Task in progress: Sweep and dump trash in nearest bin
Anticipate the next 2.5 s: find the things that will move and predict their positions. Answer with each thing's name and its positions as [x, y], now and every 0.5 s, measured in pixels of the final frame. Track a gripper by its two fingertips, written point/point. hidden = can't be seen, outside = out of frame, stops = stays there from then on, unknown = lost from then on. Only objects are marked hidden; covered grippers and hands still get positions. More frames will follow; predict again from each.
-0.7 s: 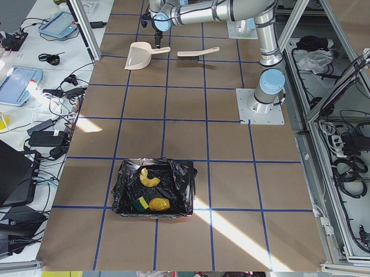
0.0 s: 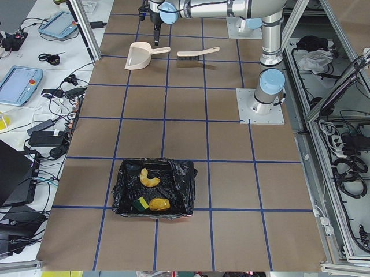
robot's left gripper: [157, 45]/[158, 36] [162, 44]/[164, 35] [168, 41]/[170, 32] [171, 43]/[173, 32] [173, 44]/[175, 33] [173, 46]/[175, 34]

